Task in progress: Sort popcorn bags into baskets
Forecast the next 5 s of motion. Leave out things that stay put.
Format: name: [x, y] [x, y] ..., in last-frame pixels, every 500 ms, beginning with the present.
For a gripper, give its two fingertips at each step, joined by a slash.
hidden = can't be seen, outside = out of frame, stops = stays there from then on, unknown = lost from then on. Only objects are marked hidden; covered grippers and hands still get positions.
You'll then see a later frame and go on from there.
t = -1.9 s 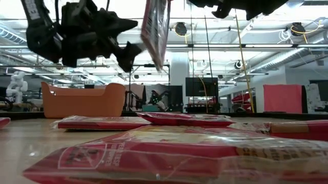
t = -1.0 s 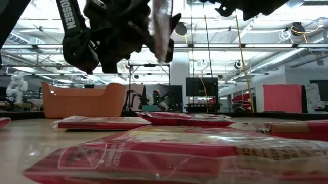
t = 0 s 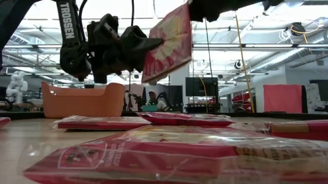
red popcorn bag: [168, 44] [163, 40] [154, 33] [140, 29] [125, 47] [110, 65] [104, 67] [104, 78] [102, 86] [97, 92] [93, 97]
robot's left gripper: [163, 43]/[161, 39] [162, 38]/[160, 34] [155, 21]/[153, 17] [140, 28]/[138, 25] [126, 41]/[125, 38] [109, 66]/[109, 63] [104, 66]/[105, 65] [103, 81]/[105, 79] [103, 86]/[105, 84] [100, 89]/[104, 86] [92, 94]/[97, 92]
robot's right gripper: [172, 19]/[173, 19] [192, 25]/[193, 25] [179, 19]/[179, 9] [174, 21]/[175, 11] [170, 25]/[172, 18] [173, 14]/[174, 8] [177, 24]/[178, 18] [177, 24]/[178, 18] [177, 23]/[178, 17] stops

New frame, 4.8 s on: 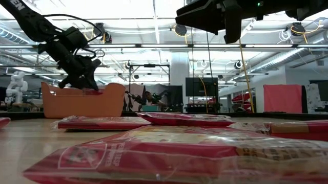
red popcorn bag: [94, 97] [92, 97] [95, 96] [101, 94] [107, 91] [109, 90] [109, 91] [108, 95] [106, 97] stops
orange plastic basket: [83, 101] [83, 101] [85, 101] [88, 101] [92, 101] [92, 101] [93, 101] [93, 101] [94, 101] [96, 101] [99, 101]
robot's left gripper: [93, 94]/[98, 91] [88, 97]/[92, 96] [97, 92]/[98, 91] [100, 86]/[102, 85] [104, 82]/[105, 81] [104, 83]/[105, 82] [104, 84]/[106, 83] [107, 92]/[112, 89] [99, 92]/[107, 89] [89, 88]/[90, 88] [91, 100]/[91, 100]
robot's right gripper: [176, 21]/[177, 15] [176, 21]/[177, 15] [176, 20]/[177, 15] [176, 24]/[179, 20] [147, 54]/[148, 54] [137, 85]/[137, 85] [131, 84]/[131, 84] [130, 85]/[130, 85] [130, 88]/[130, 88] [131, 82]/[131, 82] [137, 86]/[137, 86]

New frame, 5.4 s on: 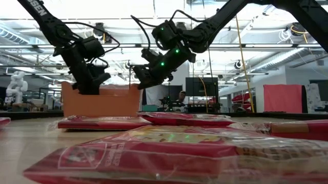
orange plastic basket: [101, 101] [102, 101] [102, 101] [102, 101] [100, 101] [95, 101] [92, 101] stops
robot's left gripper: [102, 103]/[102, 103] [113, 94]/[114, 94] [108, 83]/[108, 83] [80, 91]/[80, 91] [67, 86]/[67, 86] [88, 64]/[88, 64] [96, 55]/[96, 55] [118, 61]/[119, 60] [135, 84]/[135, 84] [130, 95]/[130, 95] [118, 104]/[118, 104]
robot's right gripper: [140, 88]/[140, 88] [139, 88]/[139, 88] [139, 92]/[139, 92] [143, 90]/[143, 90] [142, 88]/[144, 88] [134, 89]/[134, 89] [130, 87]/[130, 87] [140, 78]/[140, 78] [190, 51]/[190, 51] [200, 61]/[200, 61] [200, 64]/[200, 64]

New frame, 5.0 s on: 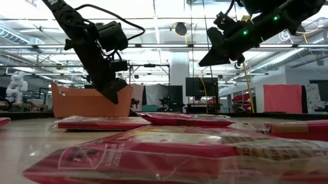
orange plastic basket: [92, 101] [92, 101] [92, 101] [90, 101] [88, 101] [85, 101] stops
robot's left gripper: [118, 104]/[118, 104] [129, 97]/[129, 97] [145, 82]/[145, 82] [147, 78]/[147, 78] [134, 85]/[134, 85] [132, 76]/[132, 76] [132, 44]/[132, 44] [114, 27]/[114, 26] [103, 31]/[104, 31] stops
robot's right gripper: [200, 64]/[200, 64] [188, 22]/[188, 22] [202, 24]/[202, 24] [221, 28]/[221, 28] [222, 28]/[222, 28] [224, 38]/[224, 38] [214, 56]/[214, 56] [206, 74]/[209, 76] [212, 90]/[221, 94] [215, 106]/[225, 110] [218, 109]/[225, 112]

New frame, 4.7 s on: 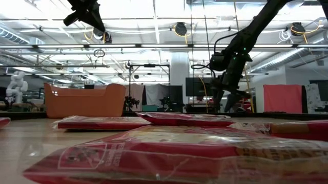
robot's left gripper: [105, 31]/[105, 31] [101, 34]/[102, 34] [101, 34]/[101, 34] [101, 34]/[101, 34] [101, 34]/[102, 34] [101, 34]/[101, 34] [101, 34]/[101, 34] [101, 34]/[101, 34] [102, 34]/[102, 33] [102, 33]/[102, 32] [101, 39]/[101, 39]
robot's right gripper: [215, 109]/[224, 112] [219, 110]/[225, 112] [228, 118]/[232, 120] [222, 116]/[226, 117] [214, 108]/[218, 109] [211, 114]/[215, 115] [210, 115]/[217, 119] [210, 108]/[221, 112] [211, 121]/[220, 124] [210, 121]/[211, 121] [189, 103]/[189, 103]

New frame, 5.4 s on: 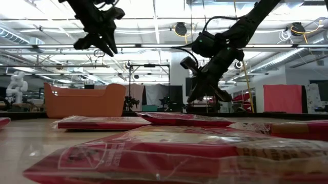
red popcorn bag: hidden hidden hidden hidden hidden hidden [153, 94] [151, 93] [149, 92] [149, 90] [149, 88]
robot's left gripper: [114, 57]/[118, 54] [123, 53]/[127, 49] [123, 53]/[127, 49] [122, 55]/[126, 51] [122, 55]/[126, 52] [126, 52]/[129, 49] [132, 57]/[137, 47] [137, 80]/[137, 75] [147, 83]/[145, 76] [154, 83]/[149, 74] [150, 76]/[149, 75]
robot's right gripper: [188, 101]/[188, 101] [187, 87]/[191, 89] [189, 113]/[199, 119] [188, 118]/[192, 121] [181, 107]/[181, 107] [171, 80]/[171, 80] [163, 67]/[163, 67] [161, 64]/[161, 64] [161, 65]/[161, 65] [162, 65]/[162, 65] [163, 67]/[163, 67]

